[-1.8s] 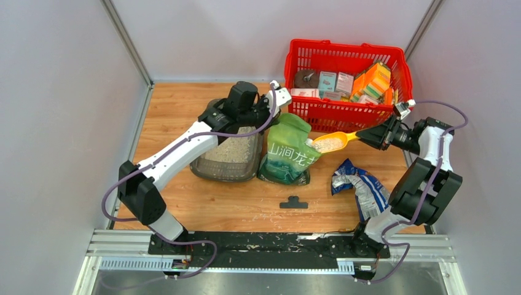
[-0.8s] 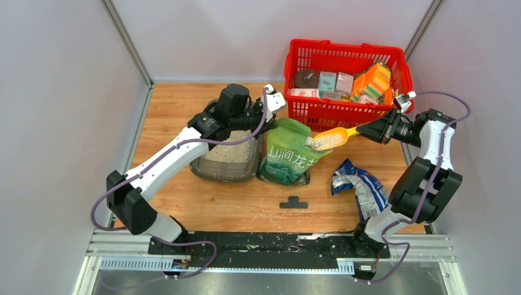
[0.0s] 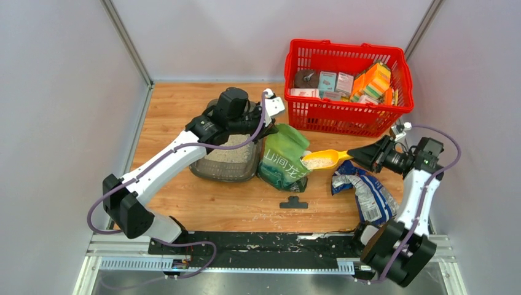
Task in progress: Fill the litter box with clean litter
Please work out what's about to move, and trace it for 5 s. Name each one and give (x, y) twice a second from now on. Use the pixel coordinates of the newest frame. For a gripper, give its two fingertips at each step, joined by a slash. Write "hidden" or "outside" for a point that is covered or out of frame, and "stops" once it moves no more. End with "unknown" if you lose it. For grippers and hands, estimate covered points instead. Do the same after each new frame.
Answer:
yellow scoop: (326, 159) (326, 148) (332, 134) (336, 121) (331, 120) (305, 121) (268, 117) (251, 109) (248, 118) (252, 115) (294, 129)
green litter bag: (284, 159) (287, 156) (290, 143) (289, 134) stops
robot's left gripper: (277, 130)/(277, 130) (275, 127)/(275, 127) (281, 113)/(281, 113) (281, 110)/(281, 110) (277, 108)/(277, 108) (258, 78)/(271, 92) (205, 83)/(223, 95) (188, 96)/(207, 108) (190, 114)/(209, 127) (200, 123)/(217, 136) (209, 122)/(225, 135)
robot's right gripper: (347, 151)/(347, 154) (347, 141)/(346, 145) (353, 130)/(353, 133) (360, 119)/(359, 123) (354, 118)/(352, 121) (328, 113)/(327, 117) (289, 105)/(289, 108) (264, 97)/(266, 99) (249, 112)/(253, 109) (247, 106)/(250, 102) (302, 129)/(304, 125)

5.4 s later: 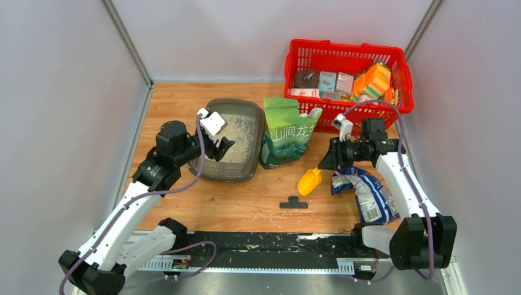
yellow scoop: (312, 179) (316, 176) (317, 169) stops
green litter bag: (287, 134) (287, 134) (287, 134) (287, 134) (287, 134) (287, 137) (286, 145) stops
robot's left gripper: (222, 127)/(235, 141) (238, 125)/(248, 139) (257, 101)/(268, 116) (272, 97)/(278, 103) (277, 103)/(277, 103) (275, 110)/(275, 110) (267, 124)/(267, 124) (268, 124)/(268, 124) (269, 122)/(271, 130) (279, 129)/(279, 129) (276, 132)/(276, 132)
robot's right gripper: (318, 166)/(321, 165) (328, 163)/(340, 167) (326, 129)/(342, 133) (315, 112)/(329, 120) (310, 113)/(322, 120) (317, 115)/(318, 115) (315, 133)/(324, 134) (311, 128)/(317, 129) (315, 129)/(315, 129) (313, 128)/(314, 128) (318, 142)/(329, 131)

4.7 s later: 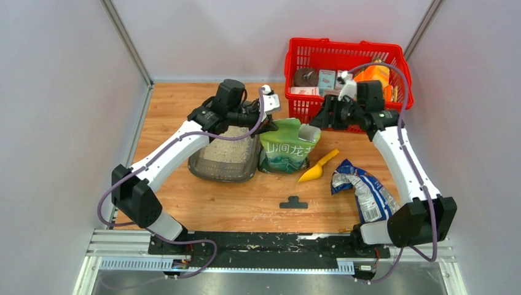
robot's left gripper: (278, 129)/(278, 129) (276, 132)/(276, 132) (276, 131)/(276, 131) (276, 130)/(276, 130) (260, 84)/(262, 88) (279, 107)/(279, 107) (302, 115)/(302, 115) (305, 126)/(305, 126) (306, 130)/(306, 130) (306, 127)/(306, 128) (292, 104)/(294, 111)
robot's right gripper: (311, 123)/(321, 124) (313, 156)/(322, 142) (306, 159)/(312, 144) (300, 155)/(305, 144) (301, 148)/(304, 144) (301, 146)/(303, 144) (301, 147)/(302, 144) (300, 146)/(302, 144) (300, 147)/(302, 144) (301, 153)/(308, 141) (313, 149)/(324, 133)

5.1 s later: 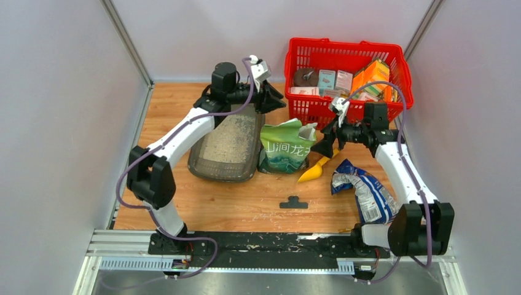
robot's left gripper: (285, 99)/(287, 106) (278, 109)/(280, 116) (277, 112)/(279, 119) (276, 116)/(278, 122) (274, 118)/(276, 125) (263, 118)/(266, 124) (253, 128)/(257, 135) (264, 127)/(268, 136) (271, 127)/(276, 130) (274, 135)/(276, 136) (272, 137)/(272, 137)
robot's right gripper: (310, 148)/(320, 131) (308, 142)/(314, 123) (307, 142)/(310, 126) (306, 141)/(308, 130) (303, 138)/(304, 130) (301, 140)/(302, 134) (299, 136)/(301, 133) (299, 137)/(299, 136) (299, 137)/(299, 136) (298, 137)/(298, 136) (297, 141)/(297, 141)

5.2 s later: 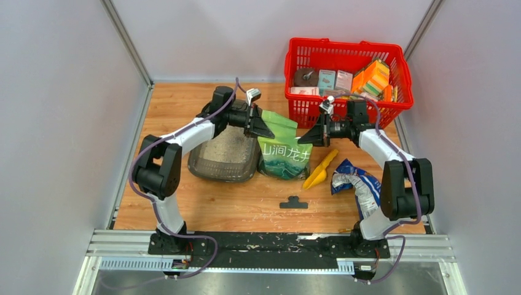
robot's left gripper: (274, 136)/(274, 136) (258, 129)/(262, 122) (267, 120)/(267, 139) (282, 131)/(279, 146) (281, 142)/(280, 145) (283, 146)/(283, 146) (284, 146)/(284, 146) (283, 146)/(283, 146) (283, 144)/(283, 144) (283, 145)/(283, 145) (284, 141)/(284, 146)
robot's right gripper: (299, 141)/(299, 141) (301, 136)/(301, 136) (300, 134)/(300, 134) (300, 134)/(300, 134) (300, 135)/(300, 135) (316, 117)/(320, 117) (301, 160)/(301, 142) (299, 157)/(296, 139) (302, 155)/(300, 139) (302, 154)/(302, 138) (303, 155)/(303, 144)

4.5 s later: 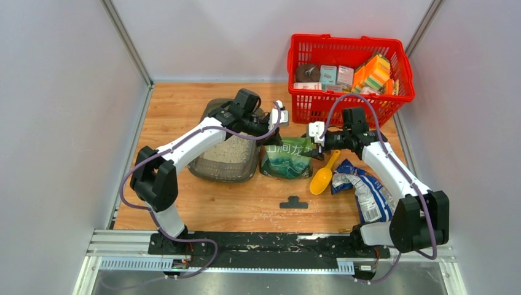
robot's left gripper: (283, 145)/(283, 145) (284, 140)/(284, 146) (296, 142)/(294, 148) (295, 136)/(294, 143) (294, 136)/(294, 143) (289, 140)/(289, 144) (284, 142)/(284, 144) (284, 141)/(284, 146) (282, 146)/(282, 146) (281, 145)/(281, 150) (302, 145)/(300, 150)
robot's right gripper: (302, 154)/(302, 138) (302, 155)/(303, 144) (305, 149)/(311, 137) (312, 140)/(319, 140) (302, 141)/(306, 139) (302, 138)/(302, 138) (299, 132)/(301, 136) (302, 138)/(302, 138) (304, 140)/(304, 140) (307, 144)/(307, 144) (310, 142)/(310, 143)

